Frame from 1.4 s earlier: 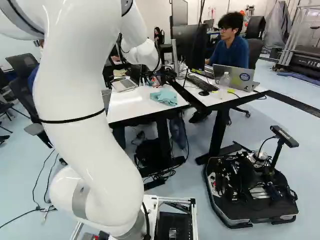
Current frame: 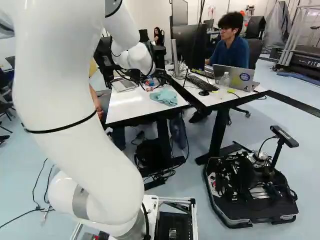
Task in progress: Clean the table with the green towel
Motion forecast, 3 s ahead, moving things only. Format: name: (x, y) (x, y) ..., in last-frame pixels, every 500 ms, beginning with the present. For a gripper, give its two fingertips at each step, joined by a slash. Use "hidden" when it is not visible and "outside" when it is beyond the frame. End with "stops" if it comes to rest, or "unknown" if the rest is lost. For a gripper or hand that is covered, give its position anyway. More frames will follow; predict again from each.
black robot gripper: (171, 79)/(169, 76) (170, 83)/(167, 80) (168, 91)/(166, 87) (166, 99)/(164, 95) (164, 106)/(162, 103) (163, 111)/(161, 107) (163, 113)/(160, 109)

